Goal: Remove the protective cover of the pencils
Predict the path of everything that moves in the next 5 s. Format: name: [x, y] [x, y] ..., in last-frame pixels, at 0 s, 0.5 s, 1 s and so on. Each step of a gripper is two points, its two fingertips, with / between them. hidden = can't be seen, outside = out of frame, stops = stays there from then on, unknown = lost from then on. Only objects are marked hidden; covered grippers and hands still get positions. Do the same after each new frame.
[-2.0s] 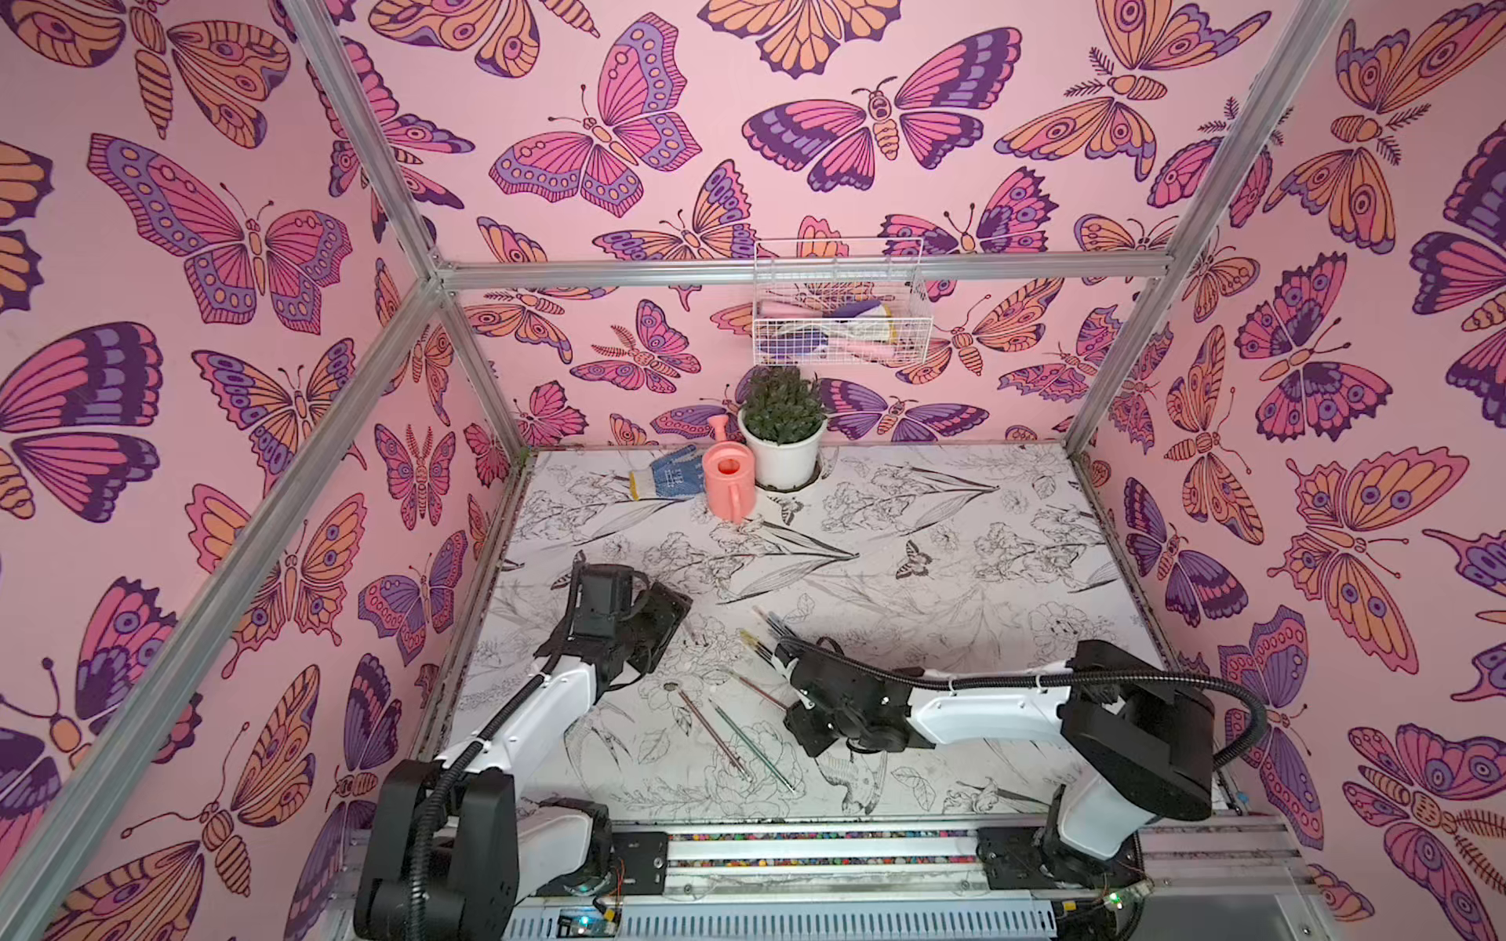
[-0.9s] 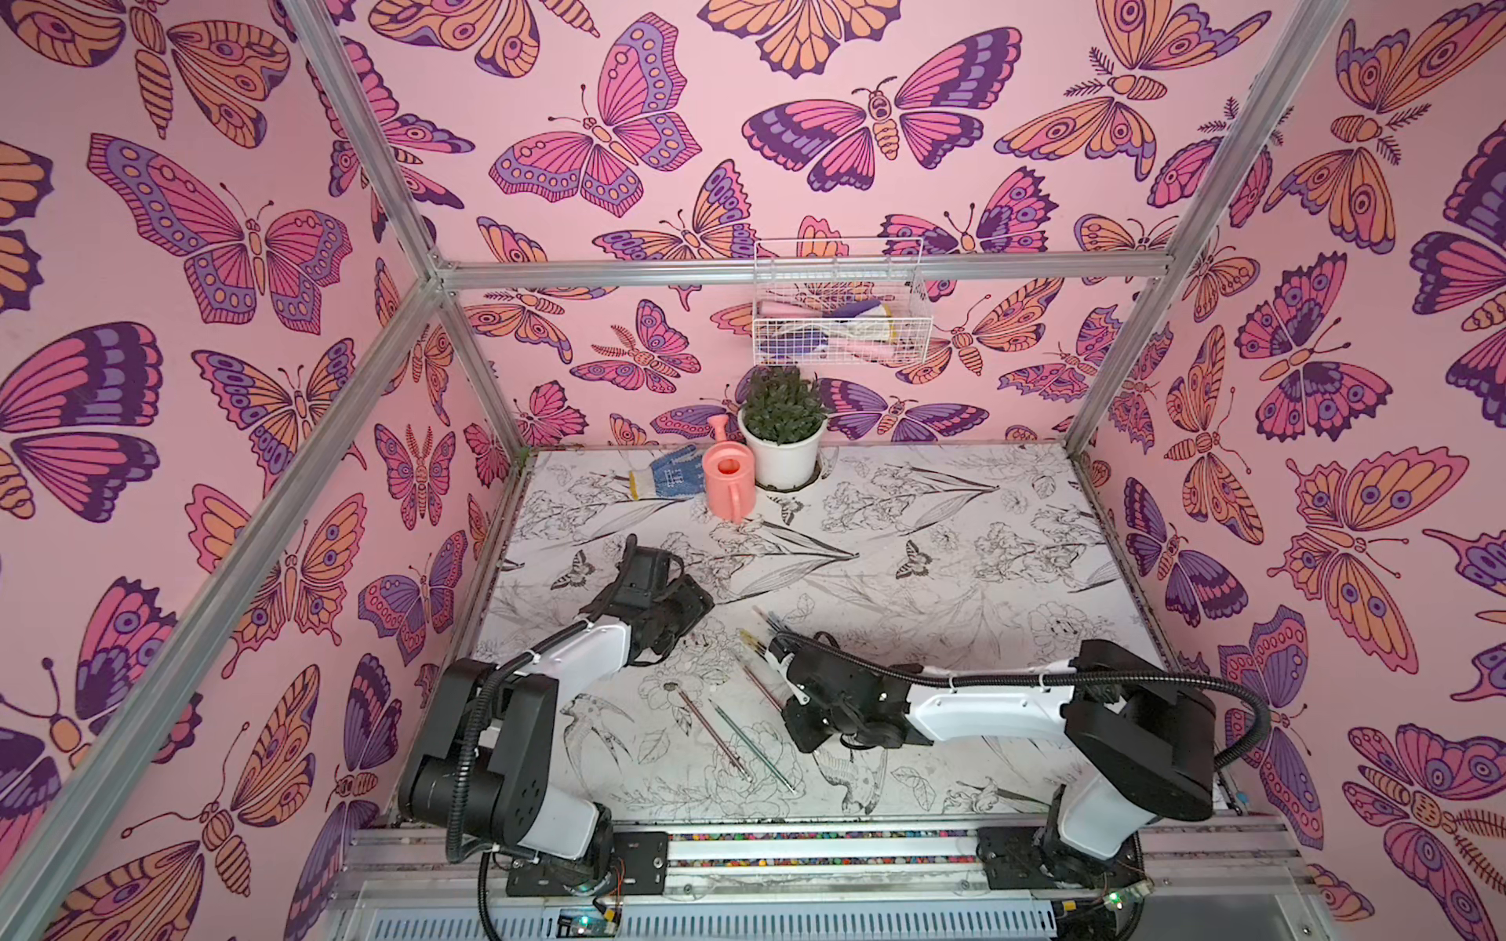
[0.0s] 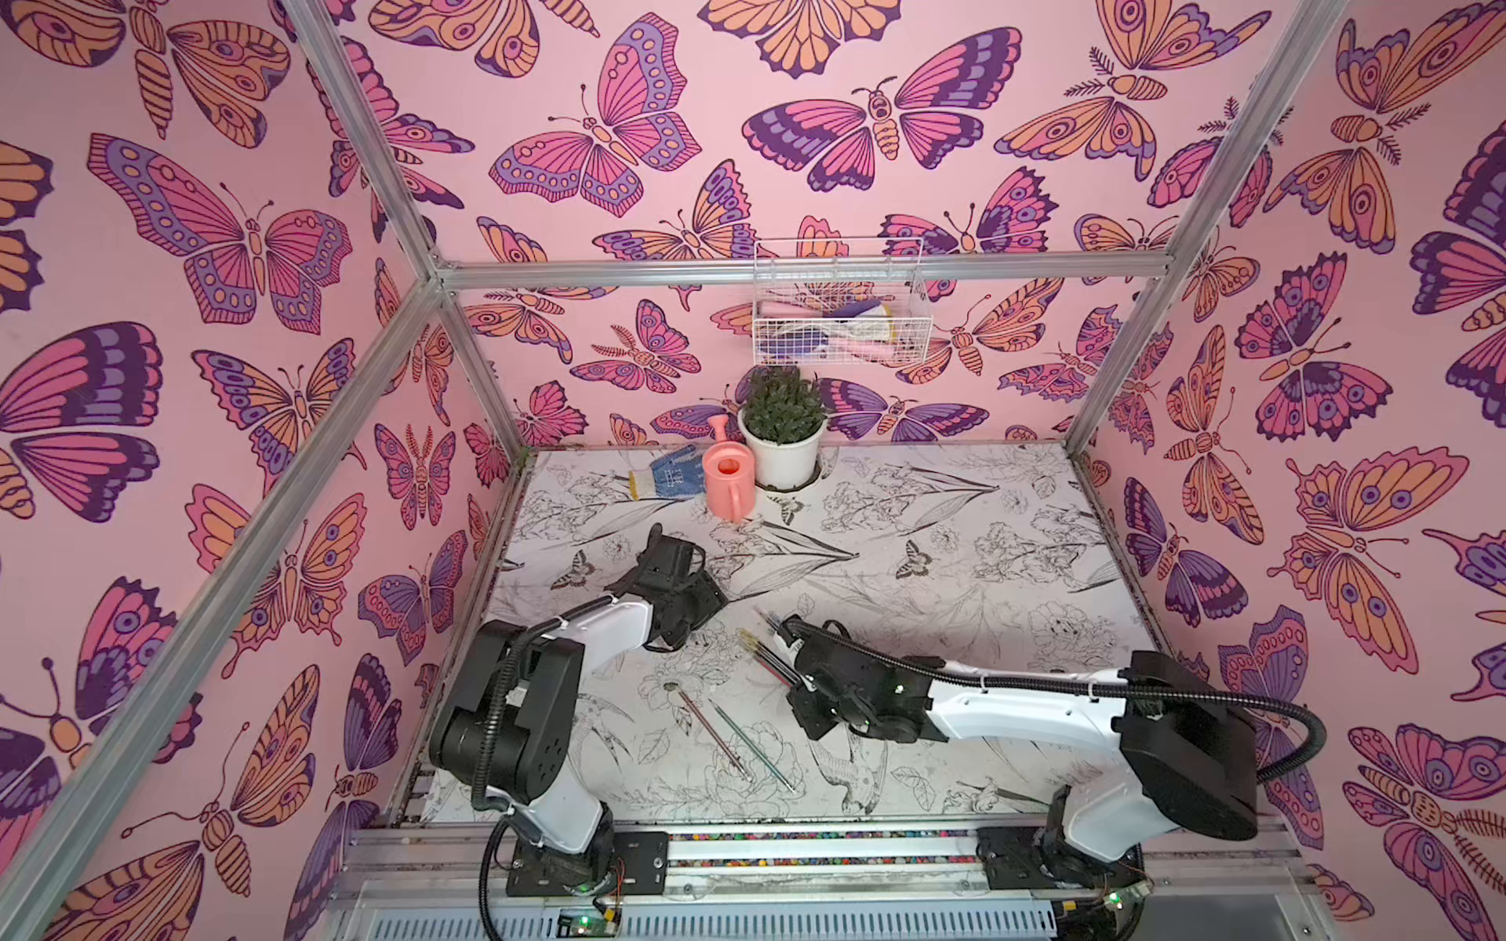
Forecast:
robot's left gripper: [693, 623]/[723, 597] [684, 630]/[714, 604] [675, 634]/[706, 607] [665, 637]/[695, 610] [664, 634]/[695, 606] [609, 648]/[638, 609] [611, 683]/[638, 643] [635, 674]/[661, 638] [640, 663]/[667, 628] stops

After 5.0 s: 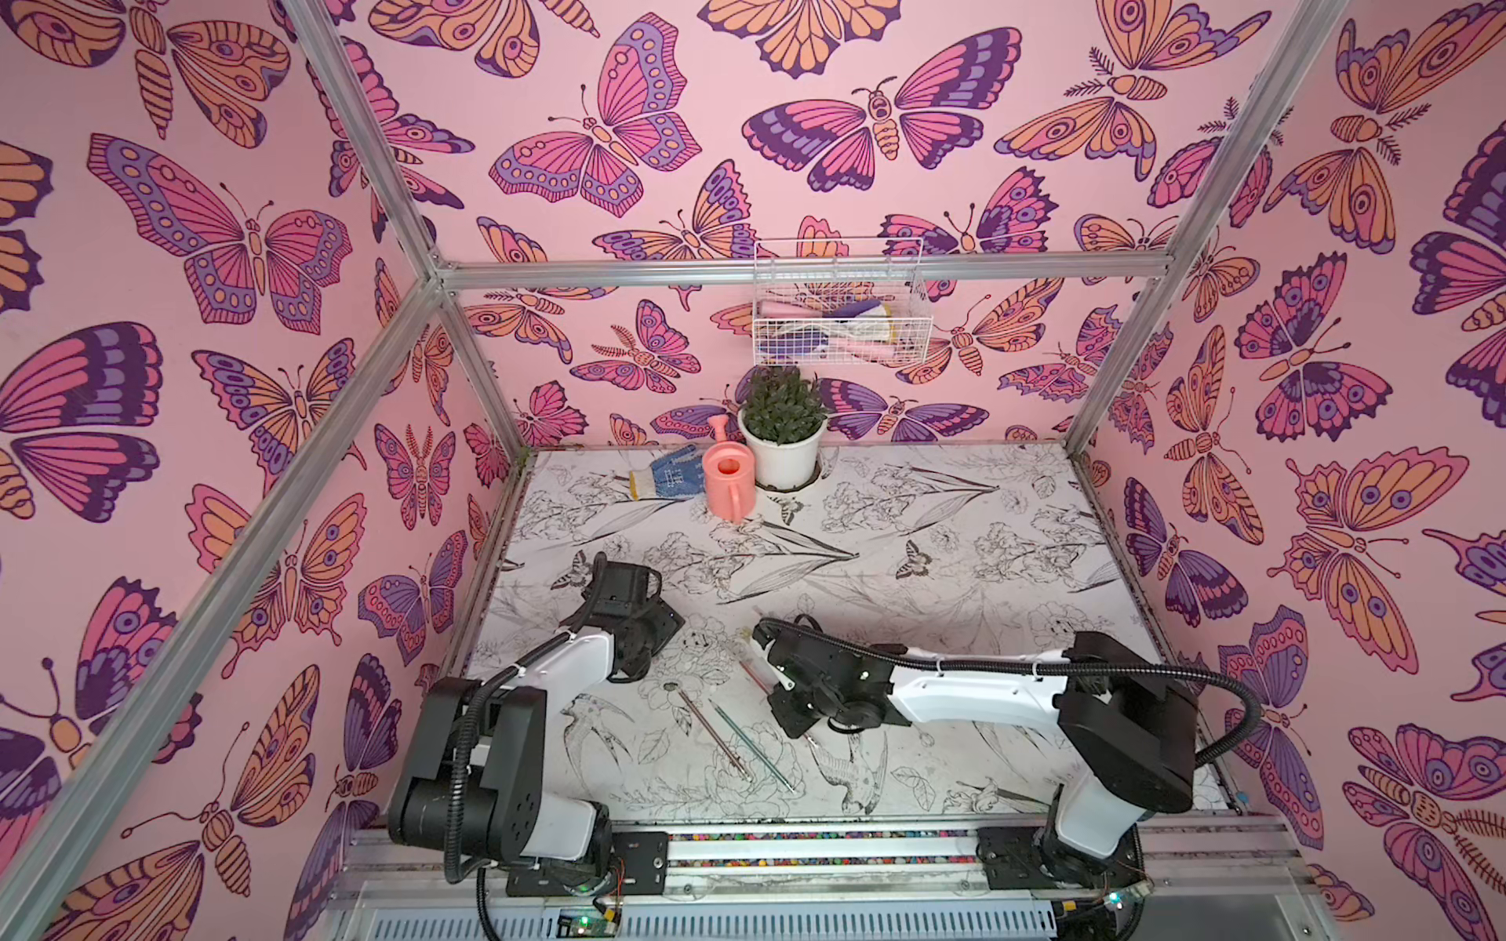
robot's left gripper: [646, 653]/[674, 619] [641, 641]/[671, 607] [676, 629]/[707, 600] [706, 633]/[730, 612] [715, 627]/[725, 618] [713, 624]/[720, 617] [711, 622]/[717, 616] [705, 620]/[709, 616] [688, 615]/[691, 611] [679, 614]/[682, 610] [680, 627]/[683, 623]
robot's right gripper: [772, 700]/[775, 698] [768, 699]/[771, 697] [764, 690]/[767, 687] [759, 683]/[761, 681] [753, 679]/[756, 677] [752, 680]/[755, 677] [751, 680]/[754, 678] [748, 676]/[751, 675] [750, 685]/[752, 683] [755, 696]/[757, 694] [767, 717]/[769, 715]

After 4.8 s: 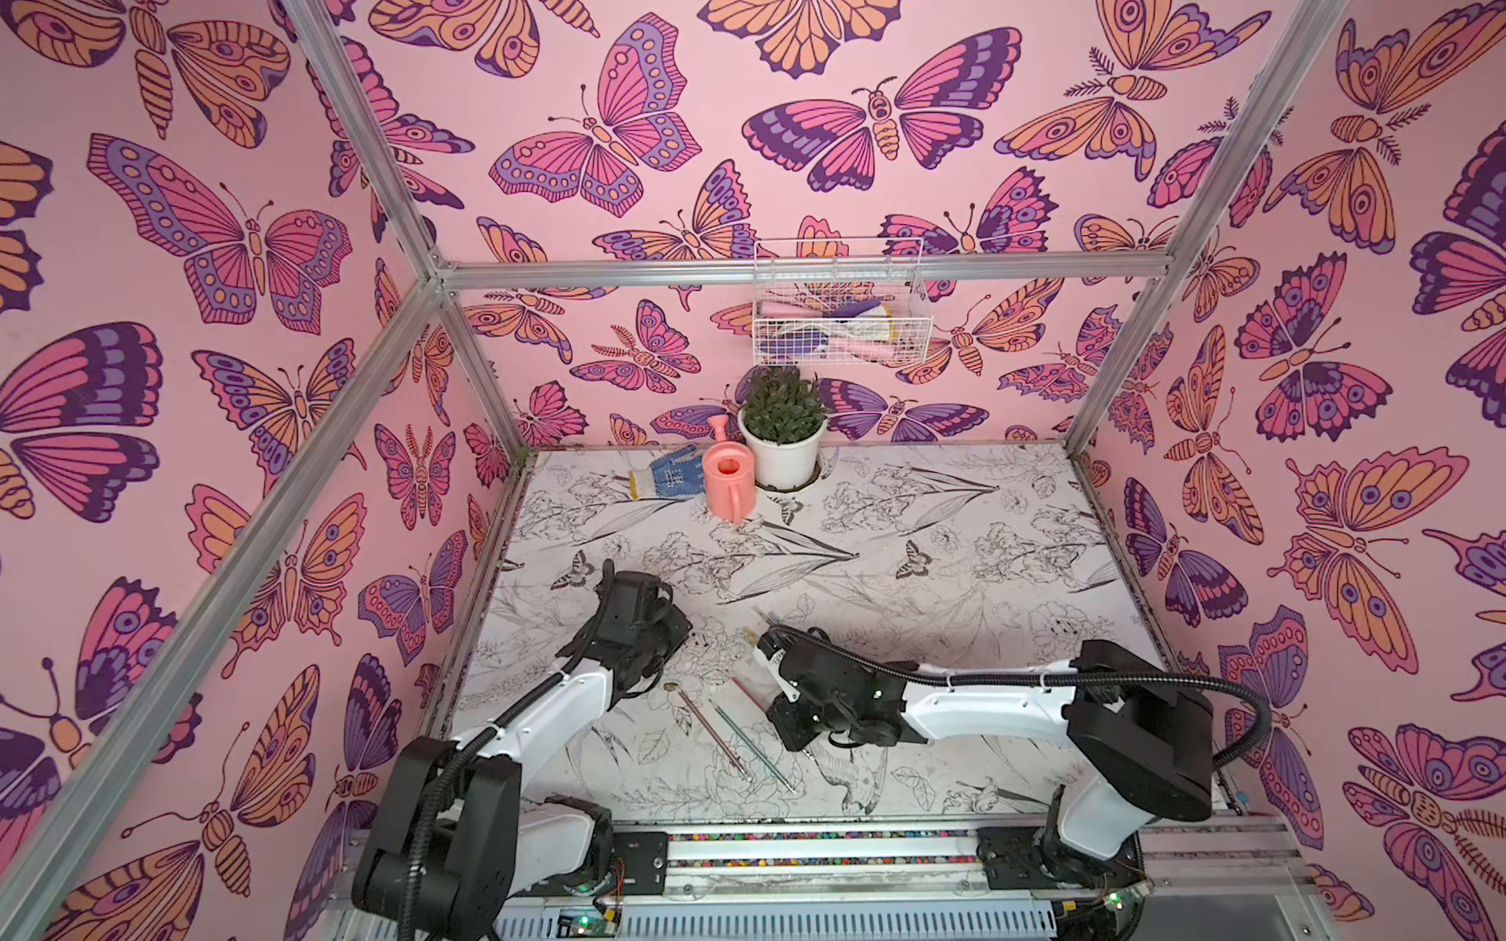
robot's left gripper: [678, 627]/[682, 623] [680, 629]/[684, 625] [678, 632]/[682, 628] [680, 629]/[684, 625] [677, 632]/[686, 623] [674, 624]/[687, 612] [680, 612]/[696, 596] stops
robot's right gripper: [767, 713]/[769, 711] [768, 718]/[771, 717] [768, 720]/[771, 718] [765, 713]/[780, 703] [786, 680]/[802, 670] [789, 693]/[804, 685] stops

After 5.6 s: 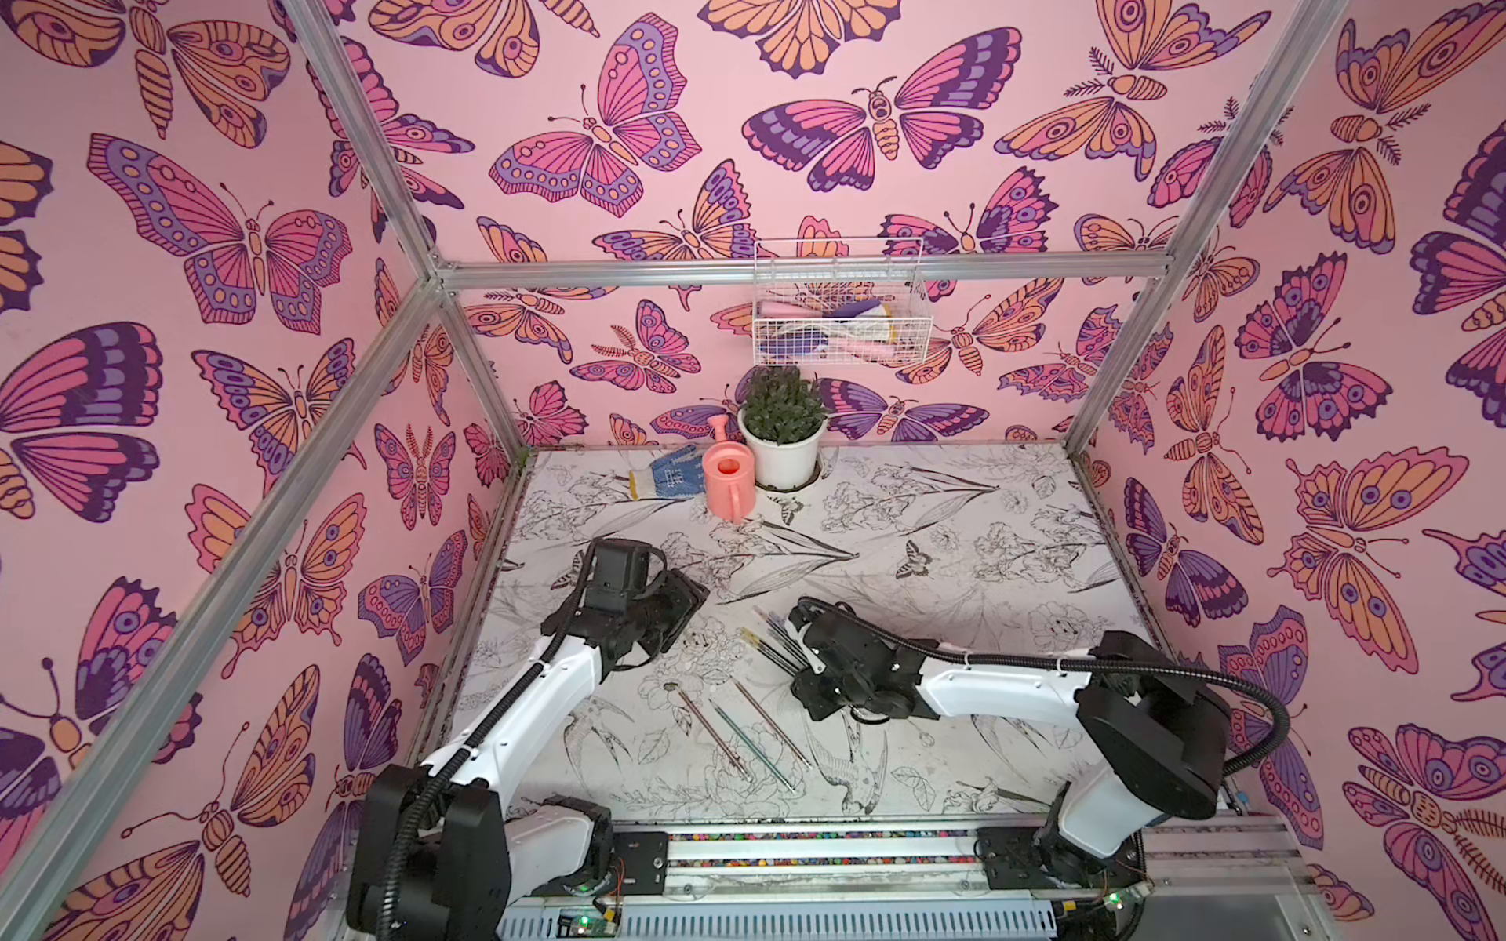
dark blue pencil: [802, 652] [802, 652] [802, 652] [807, 649] [825, 633] [900, 594] [915, 586] [927, 590] stops
robot's right gripper: [791, 687]/[805, 680] [795, 686]/[809, 679] [793, 685]/[802, 681] [794, 682]/[796, 681] [791, 659]/[793, 658] [902, 582]/[931, 589] [910, 564]/[929, 573] [910, 566]/[930, 574] [854, 598]/[879, 596] [776, 684]/[794, 674] [770, 686]/[787, 675]

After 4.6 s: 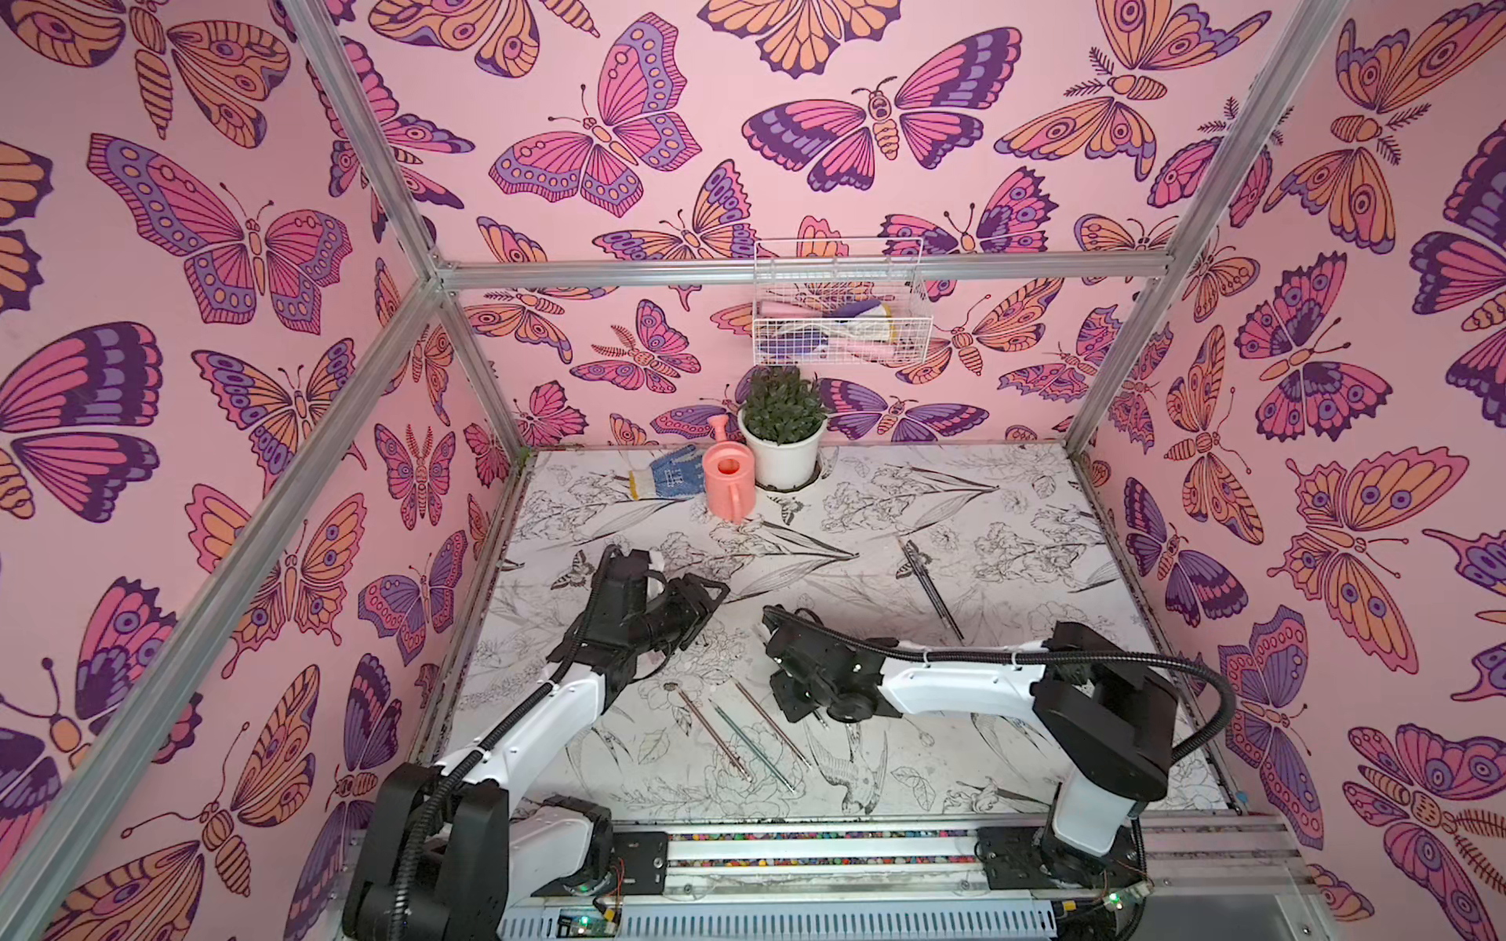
robot's left gripper: [711, 610]/[727, 588] [711, 611]/[727, 588] [711, 610]/[727, 587] [711, 611]/[726, 589] [710, 611]/[726, 588] [702, 619]/[713, 594] [713, 619]/[725, 603] [742, 632]/[748, 617] stops
robot's right gripper: [773, 686]/[791, 675] [772, 686]/[789, 676] [770, 670]/[789, 658] [780, 673]/[797, 663] [781, 675]/[794, 667] [776, 671]/[780, 669] [770, 662]/[773, 660] [758, 657]/[761, 655] [755, 657]/[758, 655] stops

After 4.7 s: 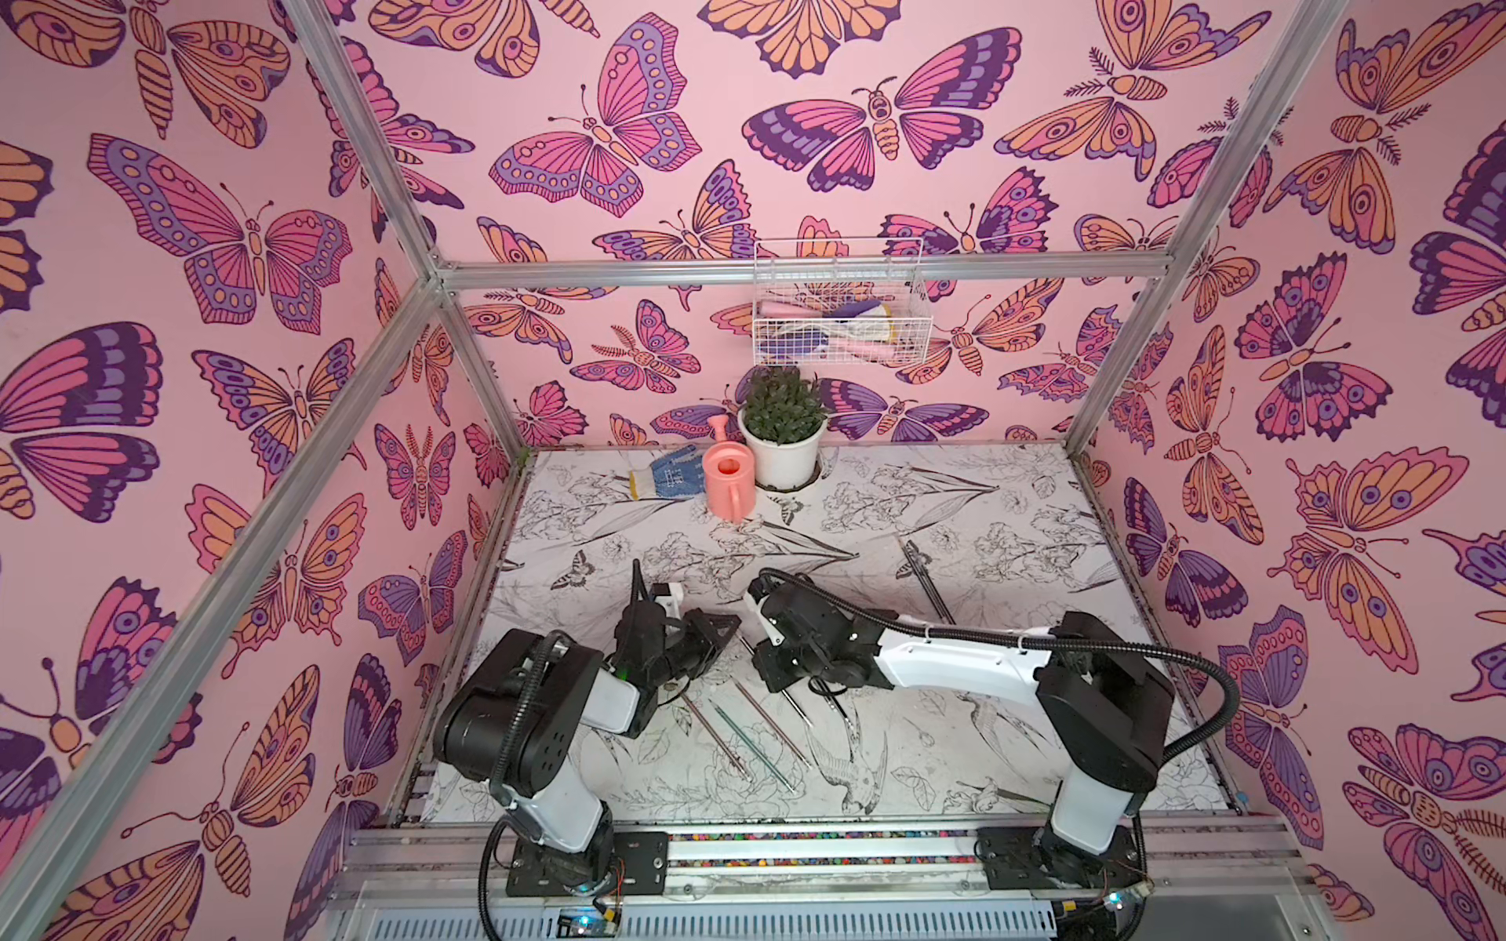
dark green pencil: [769, 670] [768, 676] [768, 682] [777, 692] [788, 701] stops
robot's left gripper: [738, 624]/[739, 621] [737, 627]/[739, 623] [737, 623]/[738, 620] [712, 622]/[715, 618] [697, 636]/[701, 633] [700, 624]/[704, 620] [702, 621]/[708, 617] [701, 622]/[712, 614] [703, 620]/[721, 608] stops
robot's right gripper: [751, 659]/[761, 654] [739, 657]/[758, 647] [751, 664]/[753, 662] [760, 674]/[763, 672] [767, 678]/[770, 676] [768, 683]/[771, 680] [768, 684]/[770, 682] [768, 684]/[771, 682] [765, 683]/[776, 675] [802, 648]/[814, 642] [798, 659]/[807, 654]

